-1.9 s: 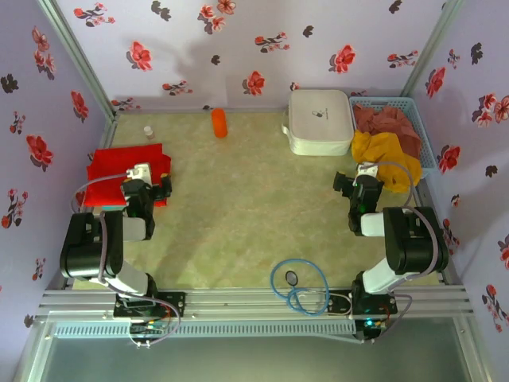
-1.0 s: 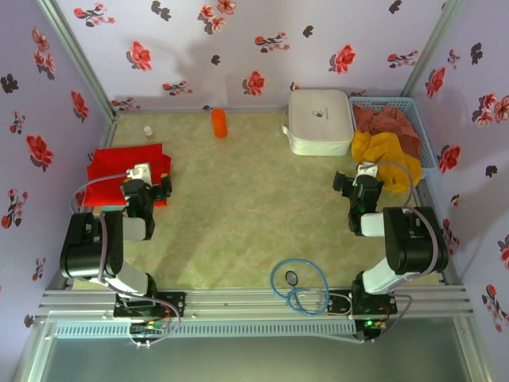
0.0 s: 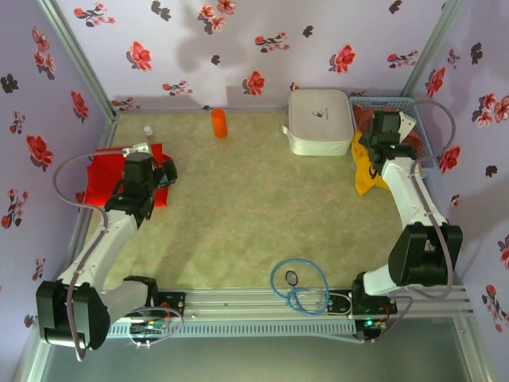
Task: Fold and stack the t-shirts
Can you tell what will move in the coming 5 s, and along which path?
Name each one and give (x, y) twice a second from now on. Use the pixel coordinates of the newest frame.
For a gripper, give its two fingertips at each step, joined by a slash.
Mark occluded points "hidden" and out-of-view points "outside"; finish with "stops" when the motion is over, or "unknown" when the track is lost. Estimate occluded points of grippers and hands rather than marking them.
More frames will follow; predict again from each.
yellow t-shirt: (386, 160) (383, 161) (380, 161) (365, 168) (304, 195) (263, 214) (261, 216) (262, 216) (257, 200) (250, 186) (246, 194)
robot's left gripper: (141, 170)/(167, 164) (154, 190)/(180, 184) (156, 200)/(181, 193) (170, 187)/(193, 179) (172, 183)/(195, 175) (163, 185)/(189, 180) (190, 209)/(212, 204) (214, 211)/(226, 208) (230, 174)/(230, 174) (238, 144)/(245, 144) (201, 174)/(221, 173)
robot's right gripper: (376, 136)/(402, 152) (383, 159)/(394, 166) (397, 145)/(398, 145) (379, 128)/(379, 128) (277, 170)/(278, 170) (216, 197)/(235, 190) (282, 169)/(307, 174) (308, 212)/(323, 218) (304, 216)/(304, 216) (245, 229)/(245, 229) (209, 209)/(234, 203)

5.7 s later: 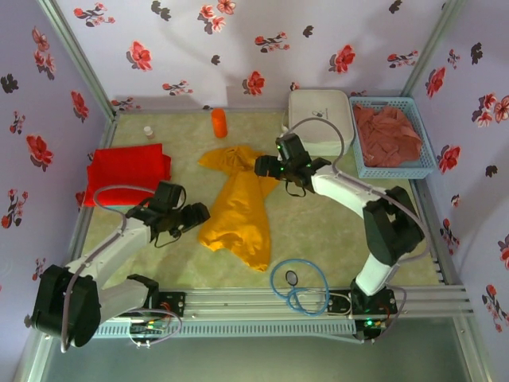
yellow t-shirt: (240, 205) (240, 205) (240, 205) (248, 205) (252, 206) (255, 207) (249, 200) (252, 200) (253, 200) (254, 197) (259, 186)
robot's left gripper: (190, 225)/(206, 216) (196, 248)/(210, 238) (196, 248)/(206, 240) (202, 234)/(202, 234) (205, 234)/(216, 227) (213, 222)/(213, 222) (190, 170)/(190, 170) (181, 170)/(193, 167) (185, 238)/(201, 231) (200, 239)/(200, 239) (196, 184)/(196, 184)
robot's right gripper: (259, 167)/(280, 170) (259, 171)/(273, 176) (265, 174)/(269, 175) (277, 171)/(277, 171) (282, 172)/(282, 172) (292, 178)/(292, 178) (310, 192)/(310, 192) (306, 199)/(330, 205) (308, 224)/(327, 231) (316, 223)/(319, 224) (312, 180)/(312, 180)

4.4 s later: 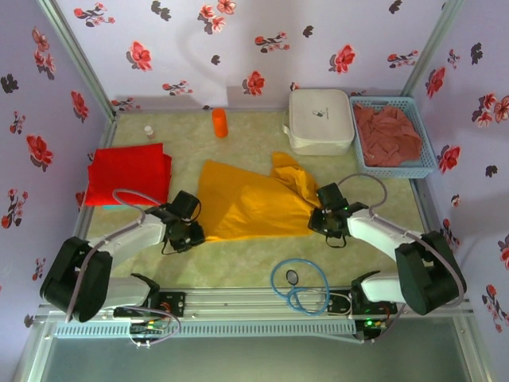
yellow t-shirt: (253, 200) (259, 188) (257, 177) (257, 177) (257, 177) (257, 177) (258, 186) (260, 201) (262, 216) stops
robot's left gripper: (198, 243)/(201, 242) (199, 193)/(199, 193) (188, 164)/(200, 160) (193, 207)/(205, 202) (200, 201)/(209, 197) (203, 200)/(203, 200) (201, 197)/(201, 197) (184, 216)/(184, 216) (181, 232)/(182, 232) (176, 238)/(189, 231) (177, 248)/(190, 241)
robot's right gripper: (314, 224)/(321, 227) (314, 189)/(314, 189) (298, 166)/(317, 171) (308, 192)/(327, 198) (302, 198)/(319, 205) (285, 201)/(297, 205) (300, 200)/(301, 200) (343, 208)/(343, 208) (363, 206)/(369, 211) (309, 178)/(330, 183) (260, 173)/(275, 171)

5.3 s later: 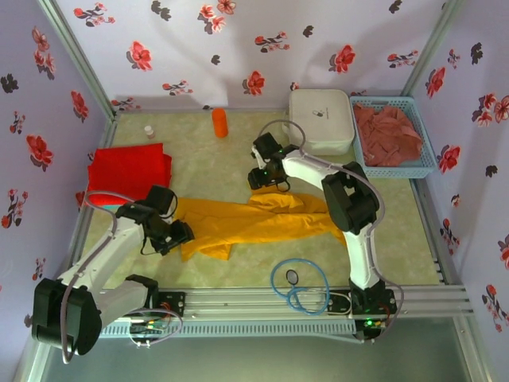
yellow t-shirt: (262, 220) (262, 220) (263, 217) (265, 213) (269, 205) (276, 202) (280, 206) (279, 211) (277, 209) (276, 206) (275, 204)
robot's left gripper: (178, 247)/(190, 240) (174, 209)/(186, 202) (177, 193)/(189, 187) (183, 197)/(185, 196) (189, 184)/(189, 184) (191, 185)/(191, 185) (190, 241)/(199, 239) (188, 212)/(194, 209) (188, 223)/(195, 218) (192, 221)/(196, 218) (194, 198)/(194, 198)
robot's right gripper: (254, 185)/(268, 181) (261, 179)/(261, 179) (268, 153)/(268, 153) (299, 146)/(299, 146) (337, 145)/(337, 145) (349, 162)/(349, 162) (354, 173)/(354, 173) (355, 178)/(355, 178) (354, 178)/(354, 178) (354, 178)/(354, 178) (356, 171)/(356, 171)

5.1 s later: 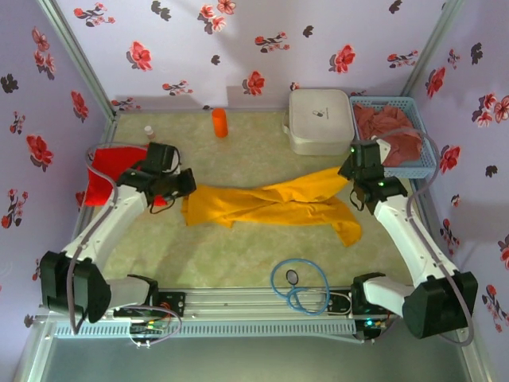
yellow t-shirt: (274, 203) (267, 200) (262, 188) (260, 176) (260, 171) (260, 171) (260, 171) (261, 171) (266, 173) (267, 174) (270, 173)
robot's left gripper: (193, 186)/(193, 186) (178, 180)/(178, 180) (186, 148)/(186, 148) (184, 107)/(197, 107) (178, 158)/(192, 154) (181, 224)/(196, 218) (188, 224)/(201, 217) (188, 218)/(189, 218) (184, 200)/(184, 200) (194, 225)/(206, 220) (206, 209)/(206, 209)
robot's right gripper: (358, 165)/(358, 165) (365, 163)/(365, 163) (359, 151)/(359, 151) (347, 120)/(352, 123) (335, 151)/(359, 166) (333, 206)/(348, 217) (325, 212)/(335, 218) (344, 211)/(344, 211) (365, 185)/(365, 185) (360, 190)/(361, 190) (360, 191)/(360, 191)

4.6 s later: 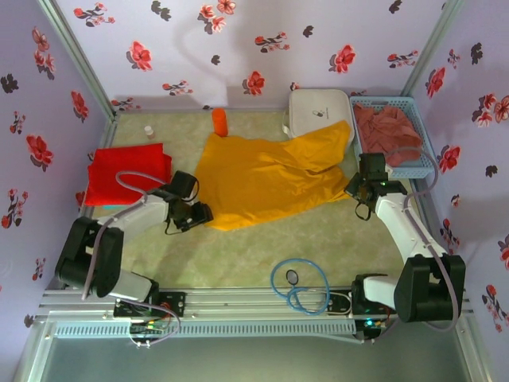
yellow t-shirt: (267, 174) (271, 173) (279, 166) (279, 165) (279, 165) (279, 165) (279, 165) (274, 165) (268, 168) (261, 186) (258, 201)
robot's left gripper: (197, 224)/(209, 219) (207, 202)/(207, 202) (220, 157)/(220, 157) (207, 169)/(216, 166) (193, 182)/(204, 179) (193, 179)/(204, 177) (200, 176)/(200, 176) (196, 173)/(196, 173) (182, 182)/(182, 182) (175, 229)/(175, 229) (162, 260)/(163, 259)
robot's right gripper: (360, 190)/(360, 190) (359, 191)/(359, 191) (357, 182)/(357, 182) (357, 181)/(357, 181) (355, 182)/(355, 182) (354, 182)/(354, 182) (354, 182)/(354, 182) (355, 182)/(355, 182) (360, 181)/(360, 181) (364, 200)/(364, 200) (366, 220)/(368, 222)

